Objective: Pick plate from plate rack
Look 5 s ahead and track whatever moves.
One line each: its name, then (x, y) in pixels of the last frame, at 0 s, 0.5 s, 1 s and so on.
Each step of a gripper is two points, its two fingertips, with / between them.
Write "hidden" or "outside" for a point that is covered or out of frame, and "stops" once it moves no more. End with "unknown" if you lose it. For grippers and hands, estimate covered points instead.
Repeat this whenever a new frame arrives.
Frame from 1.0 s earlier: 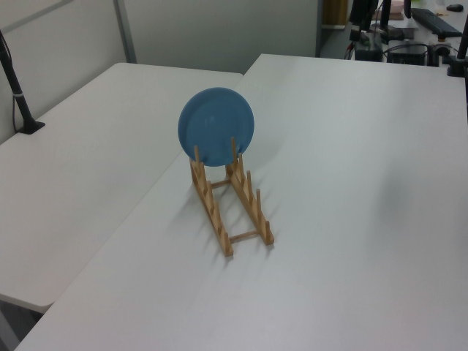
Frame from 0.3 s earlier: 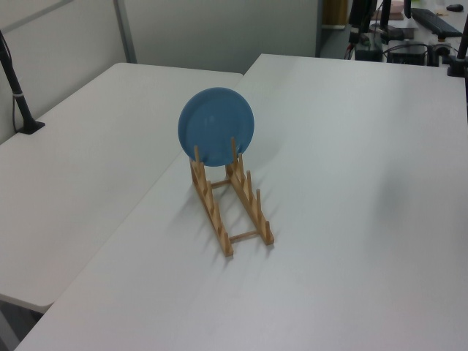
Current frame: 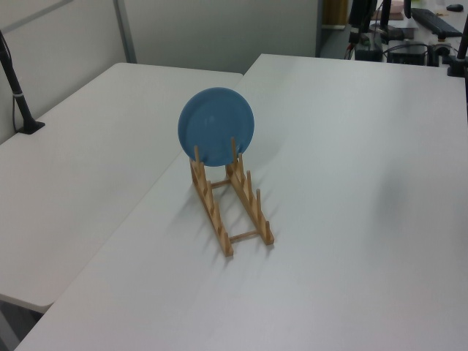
blue plate: (216, 127) (216, 127) (216, 127) (216, 127) (216, 127) (216, 127) (216, 127) (209, 130) (200, 126) (209, 131) (209, 131)
gripper: (362, 32)/(353, 42) (362, 34)/(353, 44) (355, 43)/(352, 55) (320, 30)/(317, 43) (270, 43)/(260, 59) (243, 71)/(229, 91) (237, 87)/(223, 107) (225, 93)/(219, 100) (222, 90)/(219, 92) (223, 60)/(222, 62) (230, 68)/(219, 79)

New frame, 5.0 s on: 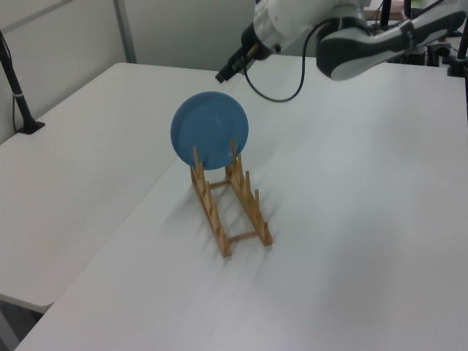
blue plate: (209, 131) (209, 131) (208, 131) (205, 115) (227, 80) (300, 74) (347, 97) (352, 130) (348, 149) (346, 157) (350, 157)
wooden plate rack: (226, 195) (226, 195) (222, 196) (197, 194) stops
gripper: (230, 67)/(219, 77) (231, 86)/(218, 103) (225, 104)/(222, 110) (223, 98)/(221, 101) (245, 58)/(243, 60) (311, 48)/(310, 50) (351, 74)/(351, 75) (352, 108)/(352, 109) (349, 127)/(349, 129) (348, 119)/(346, 126) (342, 77)/(333, 86)

